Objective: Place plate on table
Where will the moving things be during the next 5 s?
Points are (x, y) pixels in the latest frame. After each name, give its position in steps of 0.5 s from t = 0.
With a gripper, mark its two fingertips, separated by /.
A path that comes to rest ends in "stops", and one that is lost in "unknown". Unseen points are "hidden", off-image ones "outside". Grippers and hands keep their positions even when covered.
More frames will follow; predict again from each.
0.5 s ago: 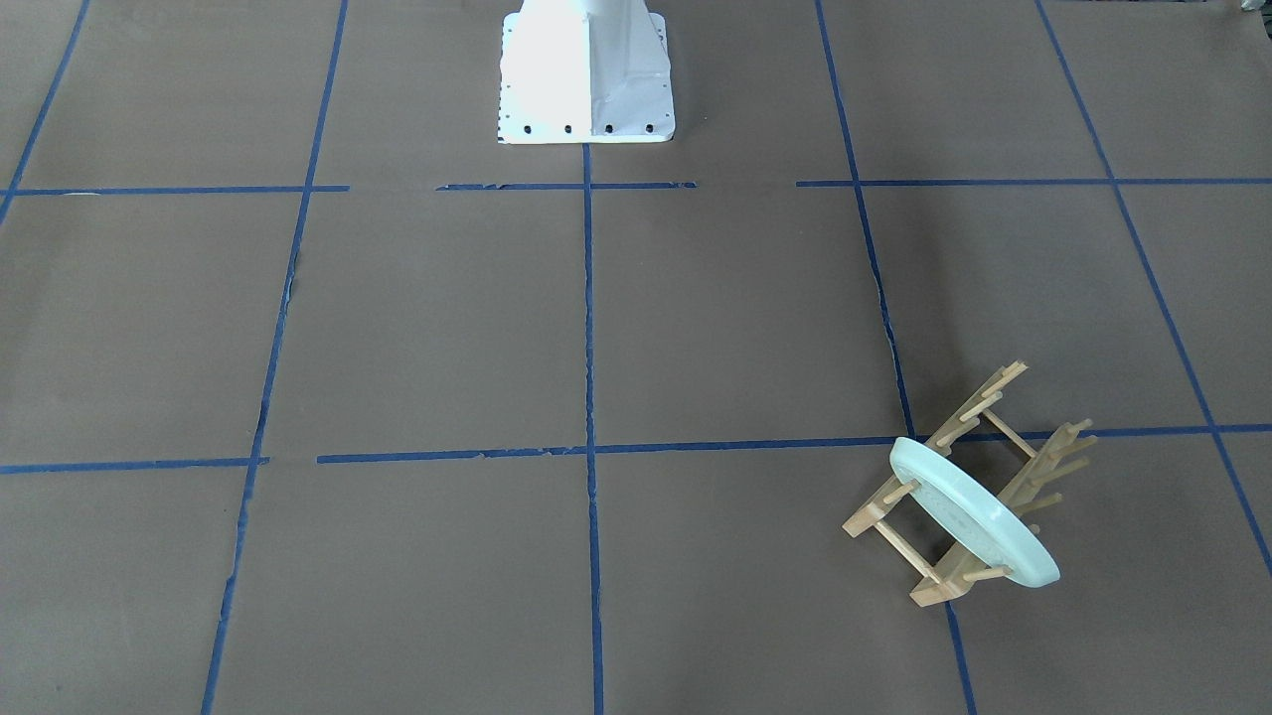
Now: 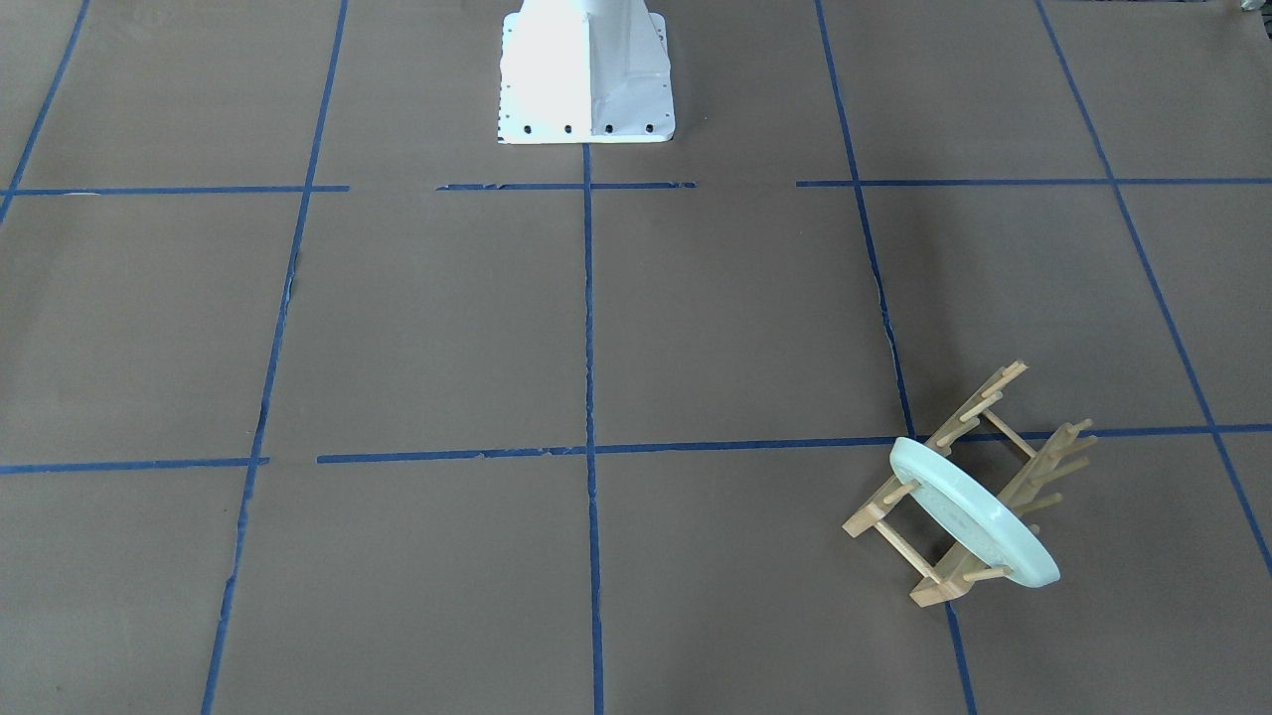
light green plate: (974, 512) (974, 512) (974, 512) (974, 512) (974, 512) (974, 512) (974, 512) (993, 497) (1019, 475) (1001, 439) (883, 370)
robot's left gripper: outside outside outside outside (1172, 485)/(1181, 508) (1050, 527)/(1056, 558) (1013, 527)/(1015, 554) (1012, 542)/(1012, 545) (1069, 525)/(1070, 527) (1073, 439)/(1074, 440) (925, 386)/(924, 388)

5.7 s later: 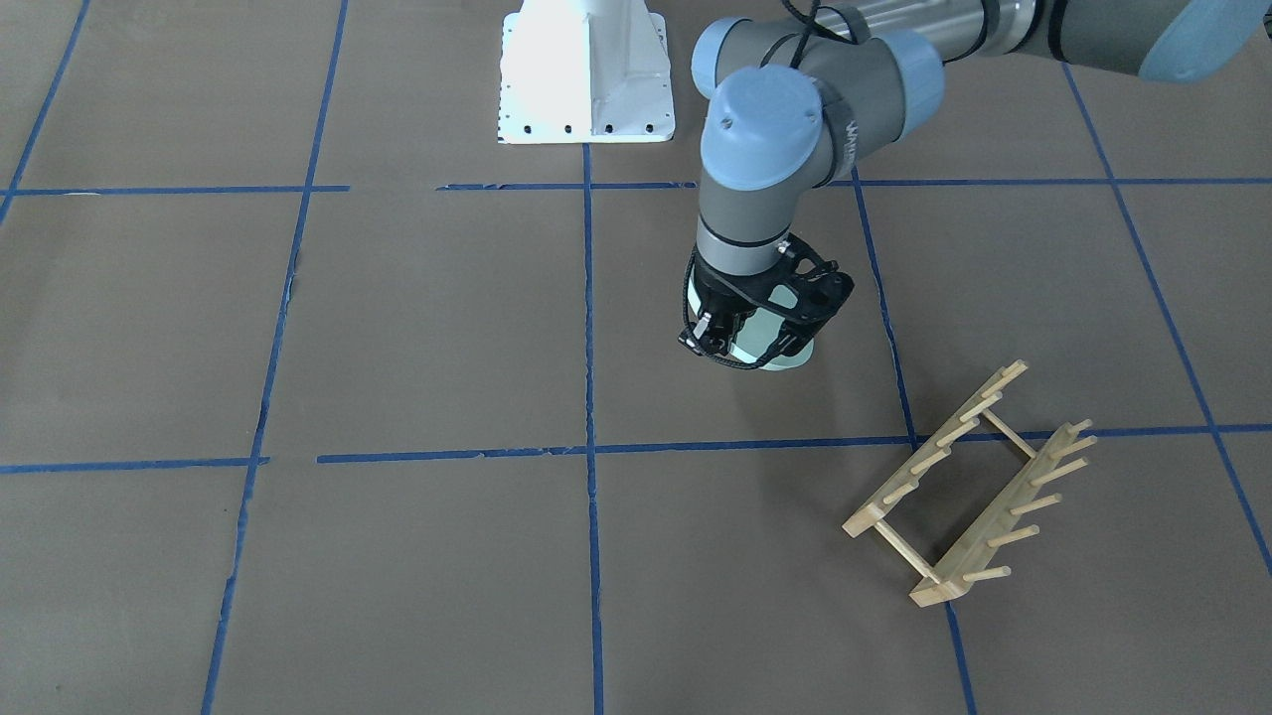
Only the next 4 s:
light green plate: (751, 316) (754, 302) (757, 290) stops
robot's left gripper: (725, 347)/(723, 350) (724, 321)/(722, 324) (737, 308)/(713, 330) (857, 298)/(781, 333) (1270, 324)/(1161, 337) outside outside outside outside

